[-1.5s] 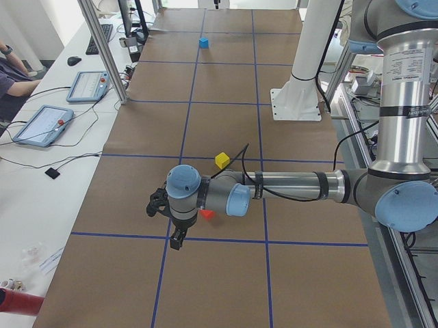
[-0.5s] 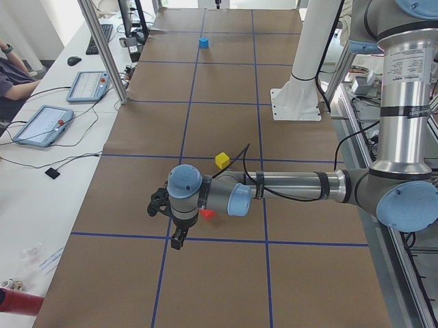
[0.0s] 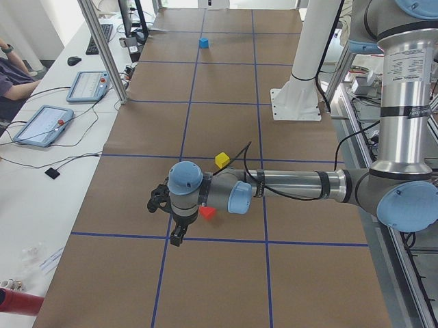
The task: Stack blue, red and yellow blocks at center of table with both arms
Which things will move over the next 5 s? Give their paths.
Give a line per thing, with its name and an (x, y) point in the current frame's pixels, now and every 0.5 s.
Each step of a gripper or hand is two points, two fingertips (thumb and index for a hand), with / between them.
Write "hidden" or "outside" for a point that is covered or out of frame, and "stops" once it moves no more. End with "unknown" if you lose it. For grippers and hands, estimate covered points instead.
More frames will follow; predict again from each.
blue block: (203, 42) (203, 42) (203, 42) (203, 42) (203, 42) (203, 42) (203, 42) (203, 42) (201, 37) (198, 30) (197, 44)
robot's left gripper: (179, 241)/(190, 218) (180, 240)/(191, 217) (180, 241)/(191, 218) (180, 240)/(191, 218) (180, 241)/(191, 218) (180, 241)/(191, 218) (179, 240)/(190, 217) (179, 239)/(190, 216) (178, 239)/(190, 216) (178, 238)/(190, 215) (176, 229)/(189, 207)
robot's right gripper: (211, 9)/(211, 4) (206, 20)/(205, 15) (204, 35)/(200, 30) (203, 41)/(198, 36) (201, 43)/(195, 38) (203, 46)/(197, 41) (206, 48)/(200, 43) (207, 47)/(201, 43) (206, 46)/(202, 42) (201, 35)/(199, 32) (190, 29)/(188, 26)

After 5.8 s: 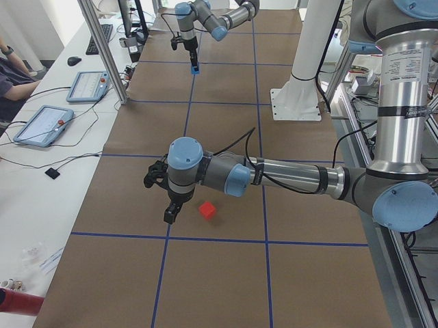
blue block: (195, 68) (197, 82) (199, 94) (201, 97) stops
robot's left gripper: (172, 219)/(185, 198) (172, 219)/(183, 197) (172, 219)/(182, 197) (171, 219)/(182, 197) (171, 219)/(181, 197) (171, 214)/(178, 192) (177, 203)/(182, 182) (186, 204)/(197, 188) (188, 212)/(202, 197) (196, 211)/(208, 196) (199, 211)/(210, 195)
robot's right gripper: (196, 72)/(197, 68) (197, 92)/(198, 86) (201, 99)/(201, 93) (203, 101)/(203, 96) (201, 101)/(202, 94) (194, 87)/(196, 79) (188, 61)/(188, 53) (188, 45)/(186, 38) stops

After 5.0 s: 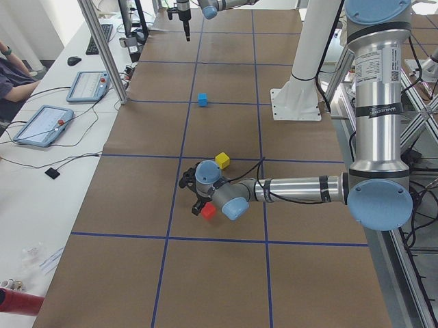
red block: (208, 210) (208, 210) (208, 210) (206, 210) (206, 204) (207, 179) (204, 146) (200, 105) (203, 87) (202, 84) (201, 84)
hand on the right: outside outside outside outside outside outside outside outside (3, 33)/(4, 29) (7, 28)/(9, 23) (9, 27)/(11, 22)
robot's left gripper: (199, 211)/(210, 195) (200, 215)/(211, 199) (201, 218)/(212, 202) (203, 220)/(214, 204) (205, 215)/(212, 206) (206, 195)/(213, 185) (203, 154)/(208, 144) (202, 108)/(205, 100) (208, 87)/(209, 81) (205, 87)/(206, 80) (203, 89)/(204, 82)
robot's right gripper: (189, 43)/(187, 36) (189, 43)/(188, 36) (189, 43)/(188, 37) (189, 43)/(188, 36) (190, 43)/(189, 36) (190, 43)/(188, 36) (189, 41)/(188, 34) (190, 35)/(189, 29) (193, 23)/(191, 17) (200, 14)/(199, 8) (204, 12)/(204, 7)

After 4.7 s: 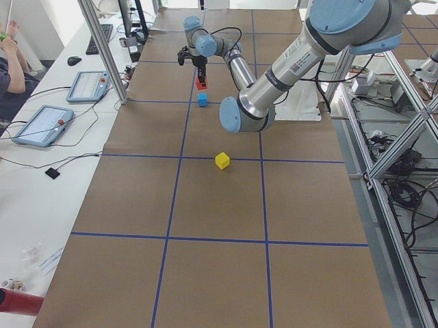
red block: (201, 83) (201, 85) (200, 87) (200, 88) (201, 90) stops
green-handled reaching stick: (9, 16) (12, 18) (16, 20) (13, 22) (9, 24) (13, 24) (20, 23) (12, 16) (10, 15) (17, 20) (19, 25)
hand on the left: (5, 38)/(1, 41) (5, 42)/(1, 46) (5, 46)/(1, 51) (17, 54)/(17, 59) (32, 63)/(35, 68) (25, 58)/(26, 62) (11, 48)/(7, 50) (25, 65)/(26, 68) (29, 70)/(32, 73) (17, 56)/(15, 59) (17, 56)/(16, 59)
hand on the right: (9, 26)/(12, 21) (9, 27)/(11, 22) (10, 28)/(10, 22) (8, 27)/(7, 23) (7, 27)/(3, 24) (9, 28)/(7, 24) (12, 30)/(14, 24) (8, 29)/(10, 24) (7, 29)/(9, 24) (11, 30)/(12, 24) (12, 29)/(13, 23)
robot's left gripper: (204, 87)/(205, 81) (203, 89)/(203, 83) (203, 90)/(203, 84) (204, 92)/(204, 86) (205, 94)/(205, 88) (204, 95)/(204, 89) (204, 95)/(204, 89) (203, 95)/(203, 86) (198, 88)/(199, 78) (202, 113)/(207, 101) (207, 137)/(216, 125)

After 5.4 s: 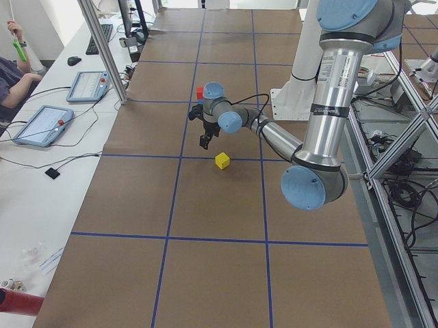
yellow block: (222, 161) (222, 161) (222, 161) (222, 161) (222, 161) (222, 161) (220, 144) (218, 117) (216, 90) (209, 79) (205, 77)
green-handled reaching stick: (14, 29) (21, 37) (18, 30) (16, 27) (20, 32) (21, 29) (20, 29) (22, 33) (24, 37) (23, 31) (22, 23)
hand on the left: (37, 75)/(42, 79) (36, 76)/(41, 79) (24, 59)/(31, 64) (27, 63)/(33, 67) (36, 77)/(41, 80) (29, 64)/(36, 68) (28, 61)/(34, 66) (31, 68)/(36, 72) (33, 74)/(38, 78) (26, 64)/(31, 68) (15, 50)/(20, 54)
robot's left gripper: (206, 148)/(216, 137) (208, 154)/(219, 142) (213, 157)/(223, 146) (213, 161)/(223, 150) (214, 166)/(224, 154) (217, 167)/(225, 157) (219, 162)/(224, 155) (222, 135)/(226, 128) (216, 96)/(218, 89) (205, 78)/(205, 72) (204, 82)/(204, 76)

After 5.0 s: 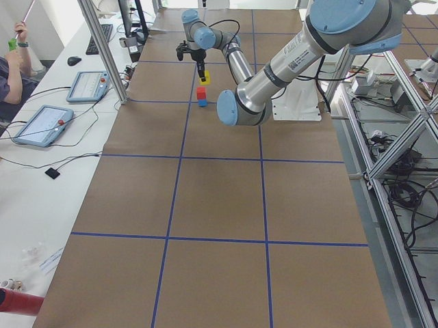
yellow block: (205, 77) (203, 80) (202, 81) (201, 82) (201, 83) stops
green-handled reaching stick: (23, 23) (16, 26) (17, 26) (18, 25) (17, 26) (15, 27) (18, 31) (22, 34) (24, 34) (23, 30) (23, 26)
hand on the left: (15, 50)/(20, 54) (16, 51)/(22, 55) (23, 60)/(28, 65) (30, 70)/(35, 74) (24, 63)/(30, 67) (18, 55)/(24, 60) (23, 62)/(29, 66) (28, 70)/(34, 74) (29, 70)/(34, 74) (25, 63)/(31, 67) (21, 57)/(27, 61)
hand on the right: (16, 29)/(19, 23) (11, 29)/(15, 21) (11, 30)/(12, 22) (12, 31)/(10, 23) (12, 31)/(11, 25) (12, 31)/(13, 26) stops
robot's left gripper: (204, 82)/(204, 76) (203, 84)/(203, 78) (202, 85)/(202, 79) (201, 86)/(201, 80) (200, 88)/(200, 82) (200, 88)/(201, 82) (200, 89)/(201, 83) (201, 89)/(201, 84) (201, 90)/(201, 84) (200, 89)/(201, 79) (195, 83)/(197, 73)

